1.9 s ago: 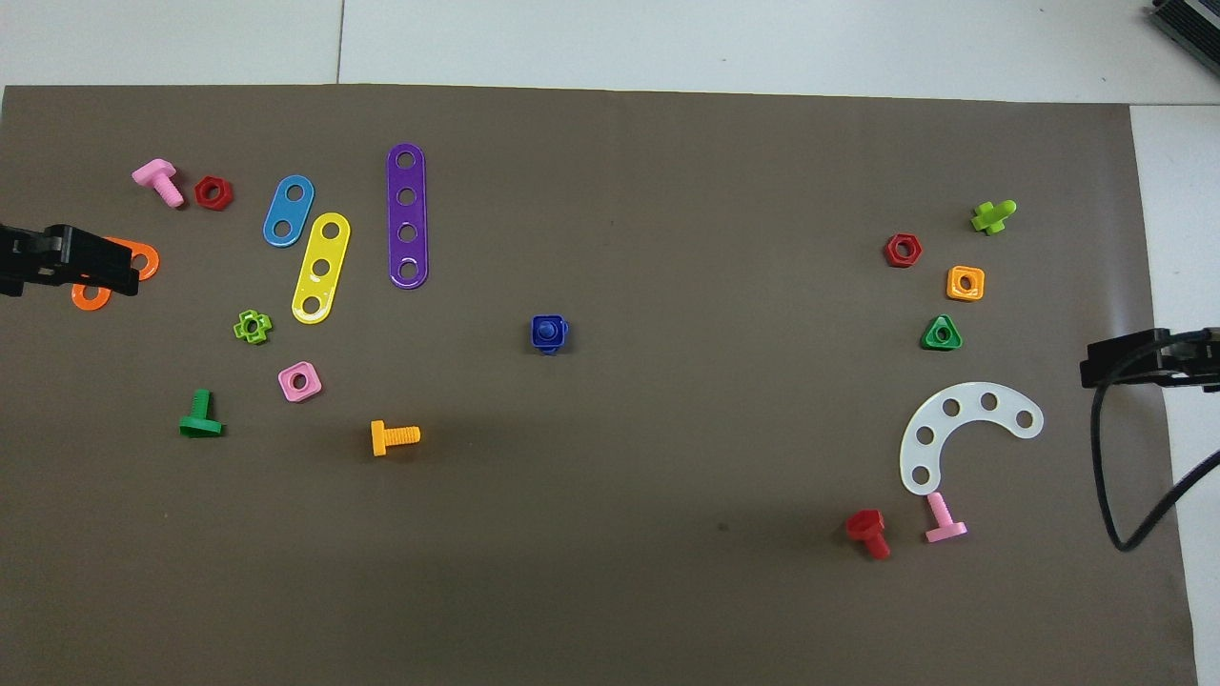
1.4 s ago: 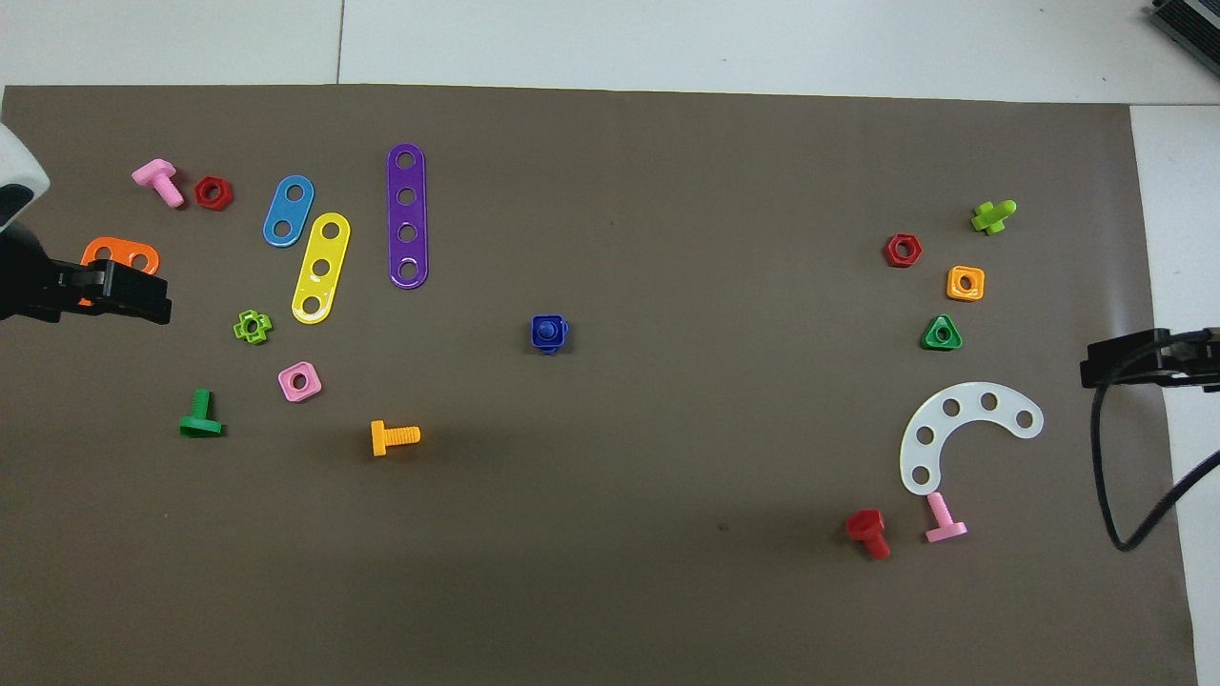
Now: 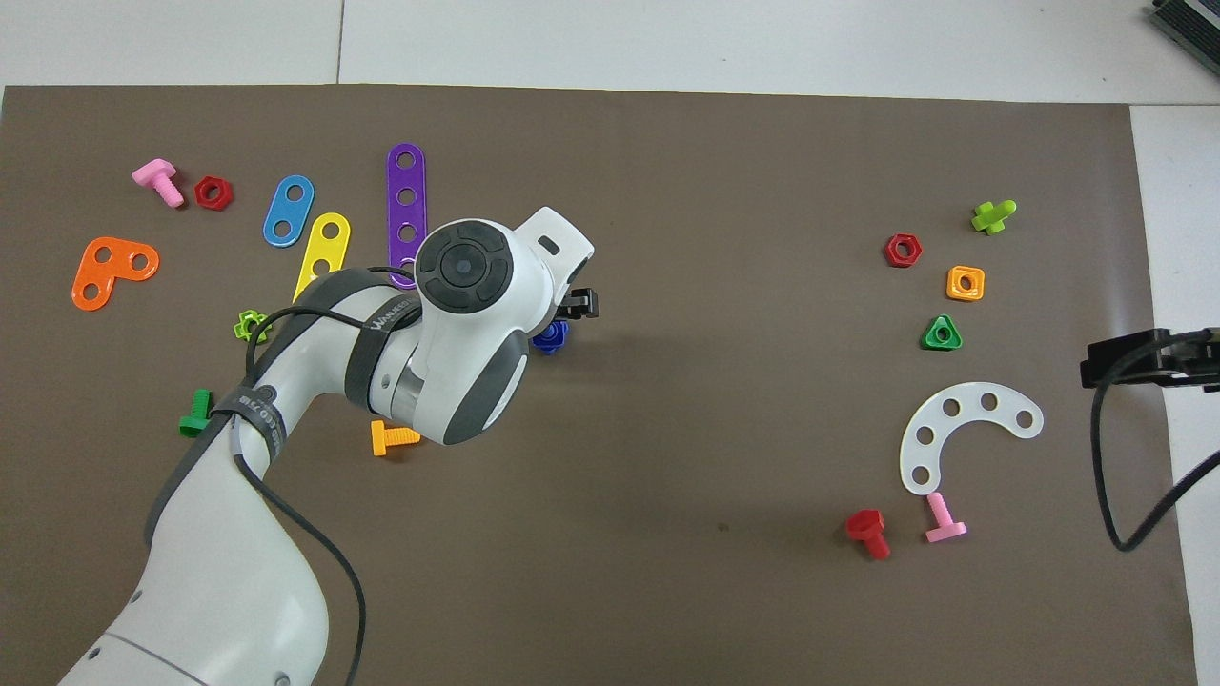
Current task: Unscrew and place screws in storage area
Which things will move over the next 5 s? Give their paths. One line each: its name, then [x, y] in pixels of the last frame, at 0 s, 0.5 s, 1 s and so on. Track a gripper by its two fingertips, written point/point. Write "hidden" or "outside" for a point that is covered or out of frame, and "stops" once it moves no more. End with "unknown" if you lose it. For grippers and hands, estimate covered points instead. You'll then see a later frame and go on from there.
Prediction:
blue square nut: [547, 332] [547, 332] [547, 332] [547, 332] [547, 332] [535, 318] [466, 307] [358, 332] [372, 352] stops
robot's left gripper: [575, 310]/[512, 314] [578, 321]/[521, 322] [571, 323]/[519, 319] [567, 326]/[522, 323] [561, 326]/[529, 323] [568, 310]/[535, 308] [449, 277]/[414, 277] [376, 328]/[341, 326] [392, 324]/[324, 320] [275, 276]/[195, 277] [204, 272]/[109, 272]
robot's right gripper: [1207, 378]/[1092, 374] [1207, 378]/[1092, 374] [1207, 378]/[1092, 374] [1207, 378]/[1092, 374] [1207, 378]/[1092, 374] [1207, 378]/[1092, 374] [1207, 378]/[1092, 374] [1207, 378]/[1092, 374] [1207, 378]/[1092, 374] [1143, 345]/[1038, 337] [730, 314]/[650, 296]

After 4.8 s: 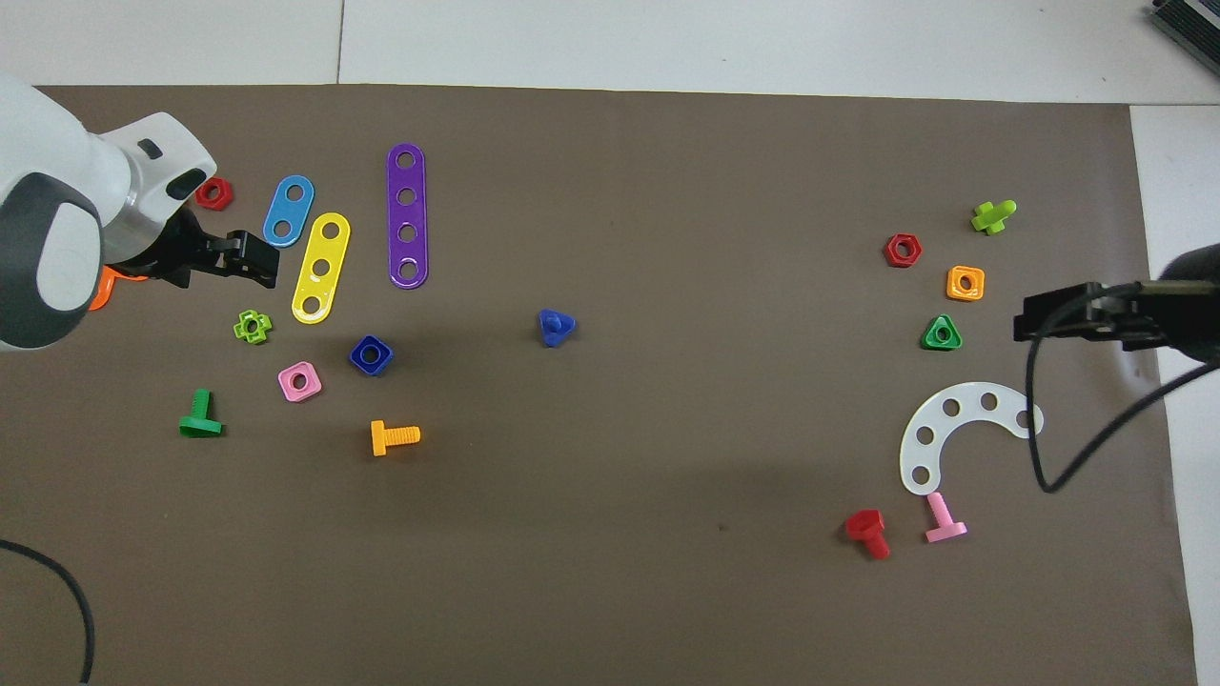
blue screw: [555, 328] [555, 328] hidden hidden hidden hidden [762, 250] [864, 295] [897, 333] stops
robot's left gripper: [234, 277]/[146, 276] [168, 274]/[67, 274] [164, 275]/[61, 275] [166, 280]/[64, 280] [165, 281]/[62, 281] stops
robot's right gripper: [932, 310]/[840, 295] [636, 324]/[564, 310] [597, 318]/[541, 309] [586, 320]/[543, 316] [580, 328]/[542, 327] [563, 321]/[549, 321] [697, 249]/[682, 247] [894, 287]/[880, 287] [917, 333]/[903, 333] [937, 329]/[889, 328] [1091, 304]/[1006, 298]

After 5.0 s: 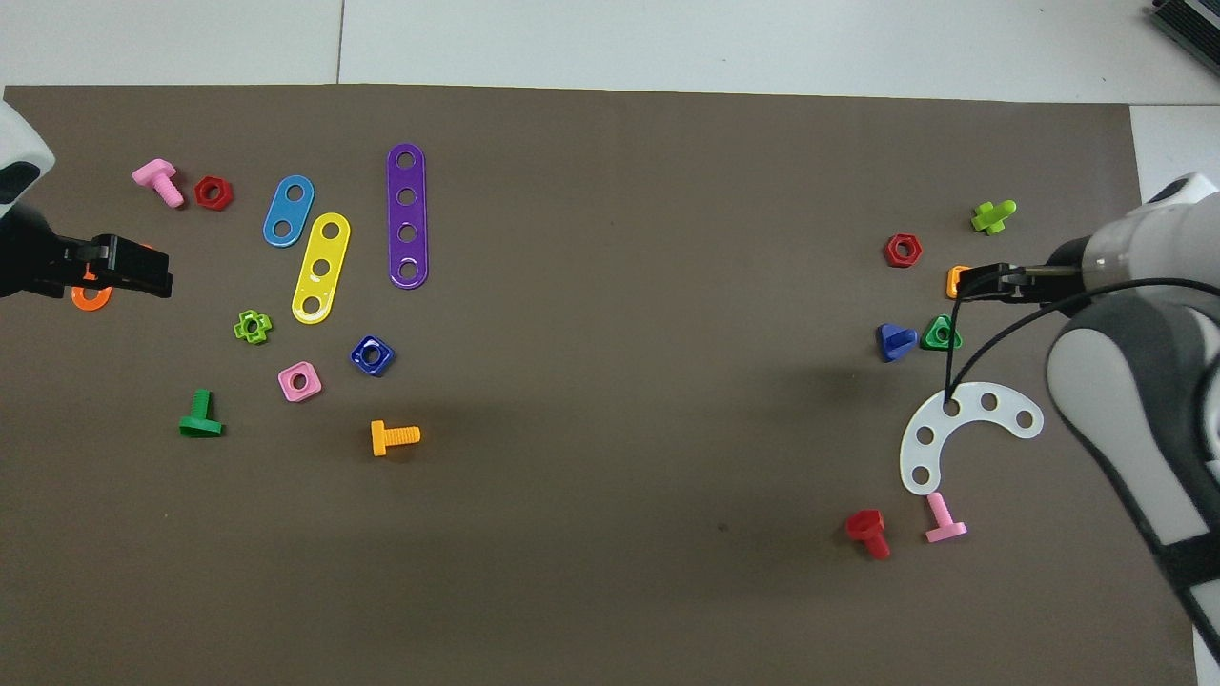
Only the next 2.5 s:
robot's right gripper: [1105, 308]/[1018, 301] outside/[1144, 334] outside/[1121, 342] [1211, 360]/[1101, 347] [1203, 370]/[1092, 360] unknown

